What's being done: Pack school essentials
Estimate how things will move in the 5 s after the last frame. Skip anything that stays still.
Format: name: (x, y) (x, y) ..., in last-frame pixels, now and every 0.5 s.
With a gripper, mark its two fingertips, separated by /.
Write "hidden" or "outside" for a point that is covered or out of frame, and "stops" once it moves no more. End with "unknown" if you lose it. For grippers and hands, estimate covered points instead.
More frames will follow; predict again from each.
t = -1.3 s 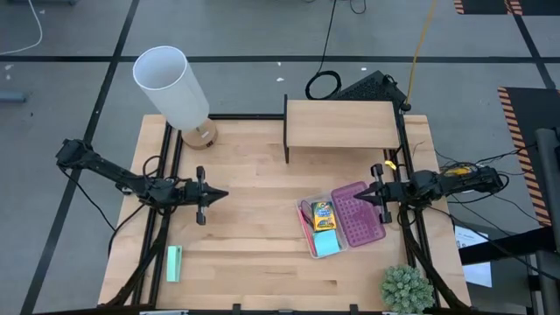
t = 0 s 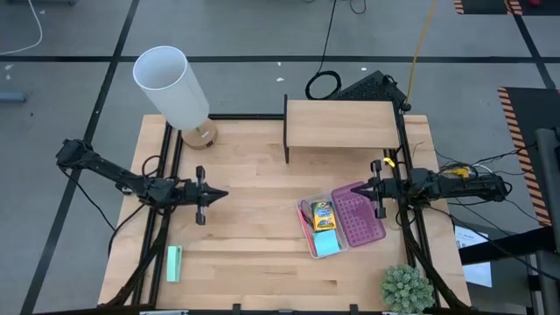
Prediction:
robot's left gripper: (228, 193)/(228, 193) (221, 193)/(221, 193) (217, 191)/(217, 191) (218, 188)/(218, 188) (218, 186)/(218, 186) (219, 185)/(219, 185) (219, 177)/(219, 177) stops

